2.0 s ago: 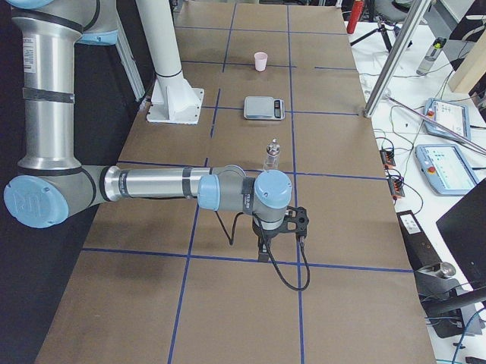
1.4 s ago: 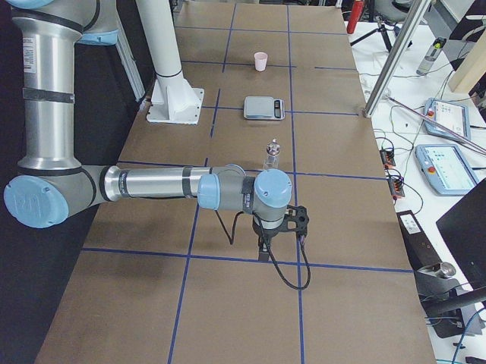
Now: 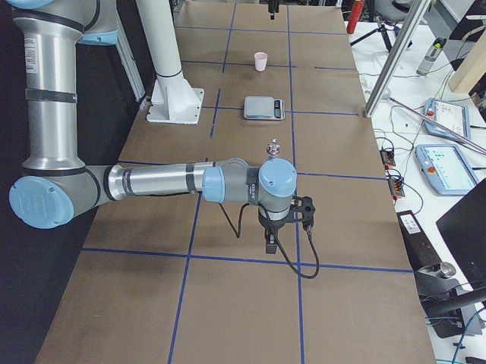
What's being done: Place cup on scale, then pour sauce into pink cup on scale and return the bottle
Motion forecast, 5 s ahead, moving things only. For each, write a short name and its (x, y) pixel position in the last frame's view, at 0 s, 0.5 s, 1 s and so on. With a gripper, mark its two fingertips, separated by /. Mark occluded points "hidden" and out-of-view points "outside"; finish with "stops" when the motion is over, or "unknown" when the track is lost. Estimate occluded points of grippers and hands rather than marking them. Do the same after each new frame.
pink cup: (260, 61) (260, 61) (260, 61) (260, 61) (260, 61) (260, 59) (259, 55) (261, 54) (265, 64) (266, 82) (266, 96)
robot's left gripper: (277, 14)/(273, 21) (266, 33)/(266, 40) (262, 42)/(261, 50) (262, 48)/(260, 56) (261, 51)/(260, 59) (260, 55)/(260, 57) (259, 52)/(259, 52) (261, 47)/(261, 47) (264, 60)/(265, 60) (261, 82)/(261, 82) (265, 92)/(265, 92)
robot's right gripper: (270, 221)/(270, 248) (276, 213)/(277, 240) (279, 211)/(280, 237) (279, 210)/(280, 237) (279, 210)/(281, 236) (280, 210)/(281, 236) (280, 210)/(281, 237) (278, 211)/(279, 237) (279, 209)/(281, 235) stops

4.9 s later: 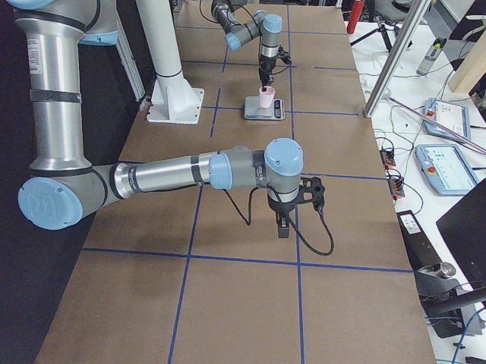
robot's left gripper: (264, 91)/(265, 92) (265, 92)/(265, 92) (262, 87)/(263, 90) (257, 73)/(262, 80) (260, 59)/(262, 67) (279, 42)/(279, 50) (291, 21)/(289, 30) (296, 4)/(290, 14) outside/(288, 8) stops
robot's right gripper: (280, 207)/(282, 233) (281, 206)/(283, 232) (281, 206)/(282, 233) (280, 203)/(282, 230) (274, 178)/(275, 203) (262, 134)/(259, 154) (255, 124)/(251, 140) (250, 127)/(249, 143) (256, 140)/(256, 157) (261, 145)/(260, 162) (260, 145)/(259, 161)

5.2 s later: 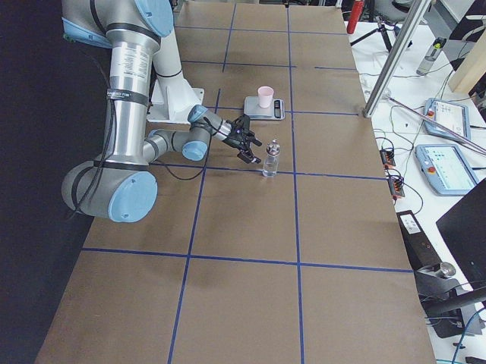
clear glass sauce bottle: (271, 159) (271, 159) (271, 159) (271, 159) (271, 159) (271, 159) (271, 159) (272, 159) (275, 158) (279, 147) (283, 135)
robot's right gripper: (261, 146)/(260, 162) (264, 149)/(263, 164) (266, 151)/(265, 166) (267, 153)/(266, 168) (268, 154)/(267, 168) (271, 156)/(270, 170) (274, 157)/(272, 171) (275, 158)/(273, 171) (280, 158)/(279, 168) (286, 145)/(285, 155) (288, 134)/(289, 144)

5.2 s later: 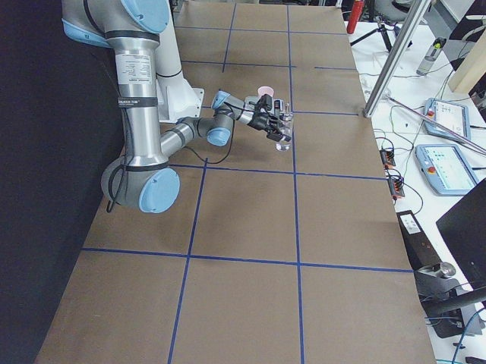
clear glass sauce bottle: (285, 130) (283, 121) (281, 112) (280, 107) (280, 107) (280, 107) (281, 103) (282, 98) (283, 94) stops
robot's right gripper: (289, 131)/(290, 140) (291, 126)/(293, 133) (287, 114)/(290, 117) (281, 111)/(286, 109) (281, 110)/(286, 105) (284, 112)/(288, 103) (286, 108)/(290, 96) (288, 103)/(290, 90) (288, 101)/(290, 88) (289, 99)/(290, 85) (288, 97)/(289, 83)

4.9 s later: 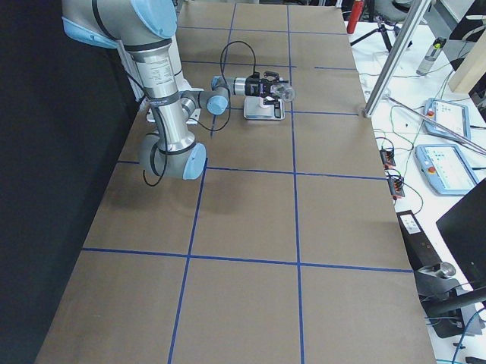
clear glass sauce bottle: (282, 91) (281, 91) (280, 92) (279, 94) (278, 96) (277, 102) (277, 107) (277, 116) (277, 129) (277, 143) (277, 147)
robot's right gripper: (288, 97)/(289, 83) (287, 98)/(288, 84) (286, 100)/(288, 88) (285, 101)/(287, 91) (282, 100)/(285, 95) (280, 100)/(284, 101) (281, 104)/(284, 108) (278, 118)/(281, 127) (281, 134)/(282, 144) (282, 143)/(281, 153) (281, 151)/(280, 162)

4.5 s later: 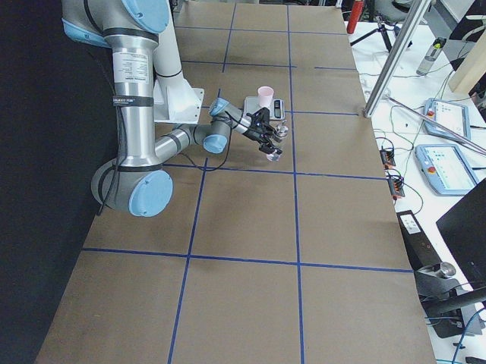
clear glass sauce bottle: (277, 143) (277, 147) (276, 152) (276, 155) stops
robot's right gripper: (282, 142)/(281, 153) (281, 151)/(280, 161) (281, 155)/(280, 165) (281, 155)/(279, 165) (280, 155)/(279, 166) (280, 156)/(279, 167) (280, 156)/(279, 166) (280, 156)/(279, 166) (280, 156)/(279, 167) (279, 153)/(278, 168) (276, 154)/(275, 168)

